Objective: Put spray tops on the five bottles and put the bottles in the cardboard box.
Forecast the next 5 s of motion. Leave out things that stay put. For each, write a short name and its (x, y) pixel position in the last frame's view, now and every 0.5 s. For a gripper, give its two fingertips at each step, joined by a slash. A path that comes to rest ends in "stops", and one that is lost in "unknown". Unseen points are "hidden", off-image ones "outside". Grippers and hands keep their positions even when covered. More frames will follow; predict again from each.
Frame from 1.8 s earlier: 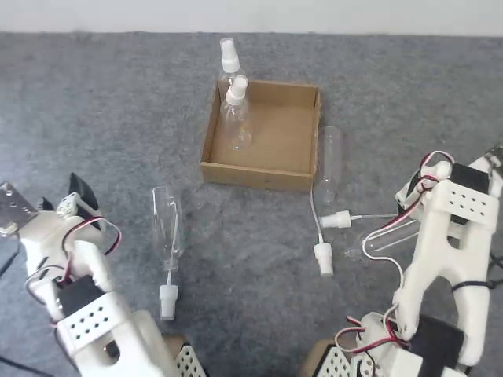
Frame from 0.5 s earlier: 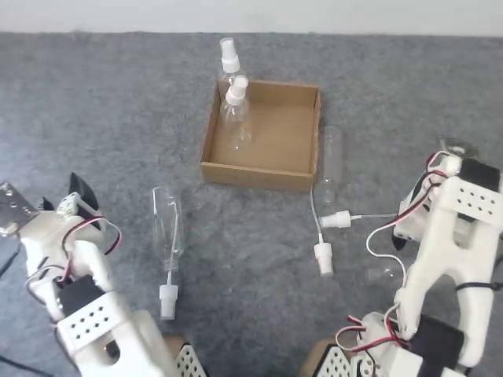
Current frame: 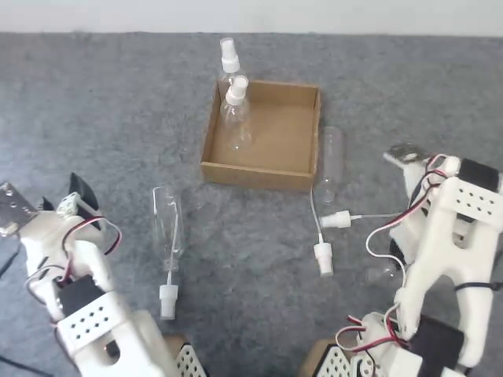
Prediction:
clear plastic bottle: (407, 270) (407, 270) (408, 271) (413, 275) (416, 278) (423, 284) (423, 284) (424, 284) (423, 283) (421, 281) (417, 273)
right gripper: (396, 265)/(438, 250) (399, 278)/(432, 248) (398, 287)/(426, 250) (392, 289)/(424, 256) (396, 284)/(429, 258) (397, 275)/(433, 254) (400, 274)/(436, 254) (409, 281)/(444, 263) (402, 276)/(438, 258) (395, 273)/(432, 255) (390, 268)/(429, 250)

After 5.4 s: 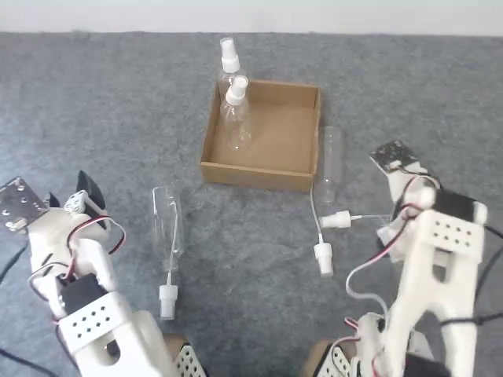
clear plastic bottle: (402, 246) (392, 222) (382, 199) (384, 193) (386, 193) (392, 193) (397, 194) stops
clear plastic bottle: (168, 225) (168, 225) (168, 225) (168, 225) (168, 225) (168, 225) (169, 225) (172, 221) (175, 217) (177, 212) (178, 205)
left gripper: (50, 192)/(81, 170) (54, 190)/(85, 169) (57, 189)/(88, 168) (86, 195)/(125, 174) (108, 199)/(154, 189) (126, 221)/(173, 221) (139, 242)/(185, 250) (137, 239)/(182, 250) (135, 237)/(178, 249) (134, 237)/(175, 249) (137, 241)/(179, 251)
right gripper: (380, 247)/(418, 228) (369, 218)/(411, 208) (358, 189)/(404, 189) (364, 184)/(406, 187) (366, 181)/(407, 186) (371, 180)/(413, 187) (376, 180)/(418, 188) stops

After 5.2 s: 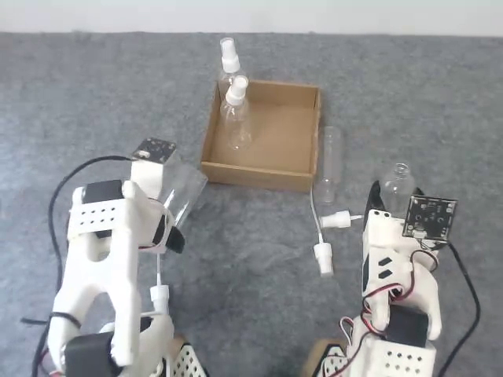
clear plastic bottle: (178, 203) (178, 203) (177, 201) (178, 198) (183, 197) (178, 195) (170, 197) stops
white spray top with tube: (160, 279) (160, 279) (146, 275) (126, 253) (114, 232) (106, 221) hidden (92, 212) (89, 213) stops
left gripper: (138, 243)/(181, 252) (130, 256)/(160, 262) (132, 263)/(149, 266) (123, 247)/(140, 251) (111, 233)/(123, 243) (94, 219)/(103, 231) (84, 216)/(94, 230) (72, 219)/(91, 232) (57, 226)/(87, 229) (55, 231)/(81, 219) (54, 233)/(75, 211)

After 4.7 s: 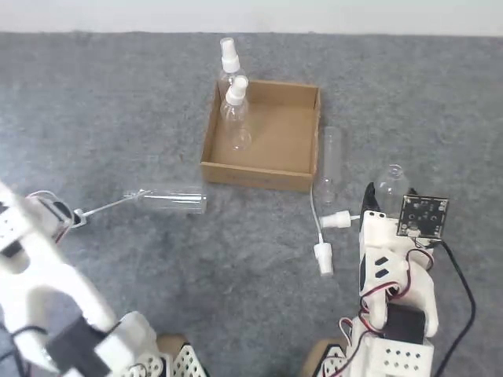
white spray top with tube: (87, 214) (87, 214) (90, 217) (92, 219) (79, 217) (67, 216) (67, 216) (49, 214) hidden hidden hidden
left gripper: (53, 231)/(74, 214) (55, 234)/(76, 209) (59, 235)/(79, 210) (56, 229)/(75, 205) (37, 223)/(54, 195) (17, 218)/(32, 186) (35, 221)/(55, 198) (38, 219)/(62, 200) (31, 219)/(70, 203) (30, 221)/(75, 215) (32, 226)/(71, 224)

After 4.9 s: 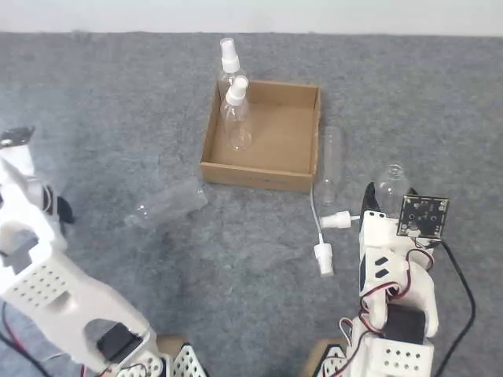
clear plastic bottle: (391, 195) (391, 195) (388, 195) (387, 195) (386, 195) (378, 197) (372, 197) (354, 200) (323, 207) (281, 218) (252, 230)
white spray top with tube: hidden hidden (26, 232) (29, 235) (45, 236) hidden (106, 155) (115, 162) (117, 167) stops
left gripper: (31, 225)/(73, 222) (39, 231)/(62, 230) (26, 222)/(45, 220) (28, 221)/(47, 220) (50, 218)/(69, 216) (81, 181)/(101, 176) (87, 134)/(114, 124) (85, 145)/(113, 133) (83, 154)/(112, 140) (82, 159)/(111, 144) (85, 159)/(114, 144)
right gripper: (371, 182)/(412, 188) (371, 182)/(412, 188) (368, 182)/(408, 188) (367, 182)/(407, 188) (365, 182)/(405, 187) (357, 186)/(397, 189) (351, 186)/(391, 188) (334, 191)/(373, 189) (301, 204)/(338, 194) (258, 222)/(291, 200) (228, 236)/(256, 206)

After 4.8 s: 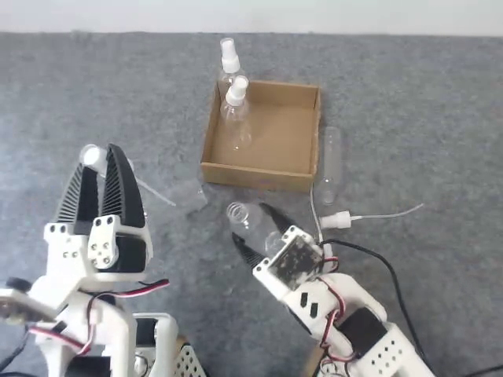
clear plastic bottle: (255, 227) (247, 235) (246, 236) (246, 236) (246, 236) (247, 237) (254, 225) (257, 220) stops
white spray top with tube: (116, 169) (125, 169) (145, 172) (166, 177) (188, 181) (203, 188) (225, 197) (233, 201) (237, 203) (241, 203) (241, 203)
left gripper: (82, 159)/(111, 144) (90, 159)/(120, 144) (112, 159)/(142, 147) (136, 159)/(166, 151) (161, 159)/(191, 155) (177, 163)/(206, 162) (202, 170)/(229, 173) (212, 172)/(239, 179) (205, 172)/(237, 181) (185, 171)/(225, 177) (173, 169)/(212, 171)
right gripper: (232, 232)/(260, 203) (222, 241)/(249, 210) (220, 243)/(247, 211) (220, 243)/(246, 211) (219, 243)/(246, 211) (219, 243)/(247, 212) (227, 231)/(255, 199) (229, 225)/(257, 194) stops

